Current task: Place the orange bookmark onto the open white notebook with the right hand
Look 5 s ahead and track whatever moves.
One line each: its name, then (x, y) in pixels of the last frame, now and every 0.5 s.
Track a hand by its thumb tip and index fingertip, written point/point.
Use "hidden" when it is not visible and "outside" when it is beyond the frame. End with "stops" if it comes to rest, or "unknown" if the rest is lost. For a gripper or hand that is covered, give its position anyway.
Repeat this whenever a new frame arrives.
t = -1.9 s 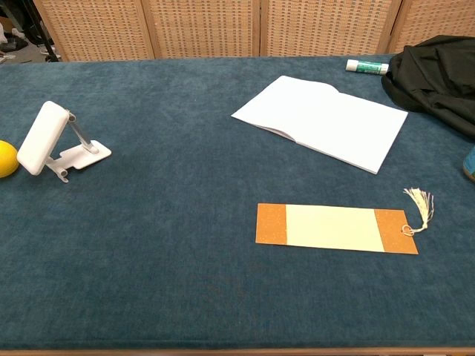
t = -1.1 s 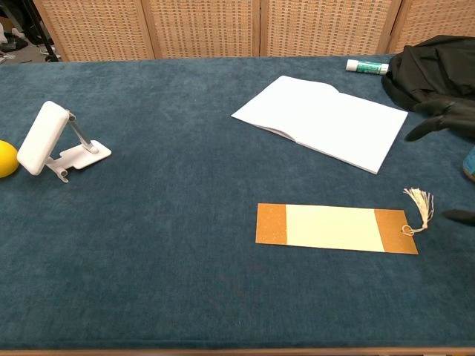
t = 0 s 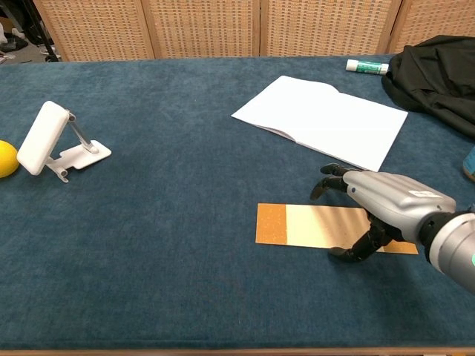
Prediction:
orange and cream bookmark: (334, 227) (335, 224) (335, 222) (337, 197) (338, 111) (368, 39) (370, 44) (354, 83) (346, 100) (345, 108) (341, 113)
right robot hand: (330, 251)/(312, 198) (332, 247)/(317, 201) (332, 246)/(315, 202) (337, 220)/(318, 181) (341, 133)/(318, 96) (387, 59)/(347, 33) (396, 59)/(354, 39) (367, 91)/(335, 80) (361, 106)/(326, 98) (362, 112)/(326, 107) (359, 115)/(323, 112)

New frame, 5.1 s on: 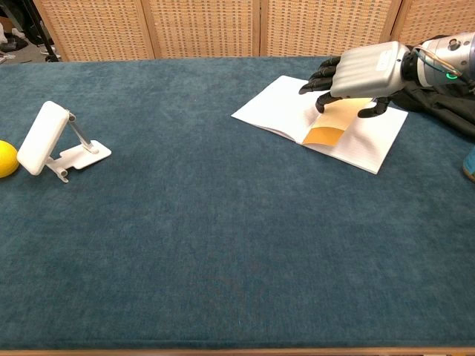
orange and cream bookmark: (340, 113) (338, 119) (338, 119) (338, 119) (338, 119) (337, 120) (334, 122) (329, 123) (333, 119) (329, 120) (327, 121)
right robot hand: (358, 115)/(321, 112) (381, 105)/(315, 89) (367, 53)/(322, 53) (373, 85)/(328, 84) (377, 106)/(337, 105) (374, 120)/(337, 118) (369, 129)/(333, 126) (362, 132)/(327, 129) (365, 130)/(330, 127) (361, 131)/(326, 128) (362, 129)/(325, 127)

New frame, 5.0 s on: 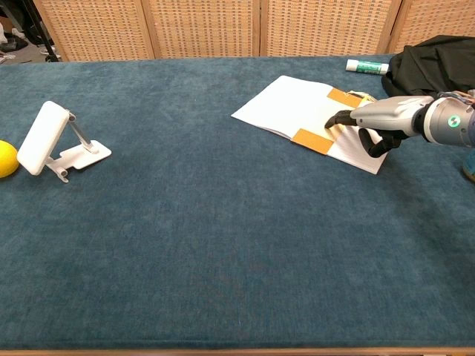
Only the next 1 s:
right robot hand: (362, 129)/(325, 127) (364, 124)/(327, 122) (357, 92)/(315, 83)

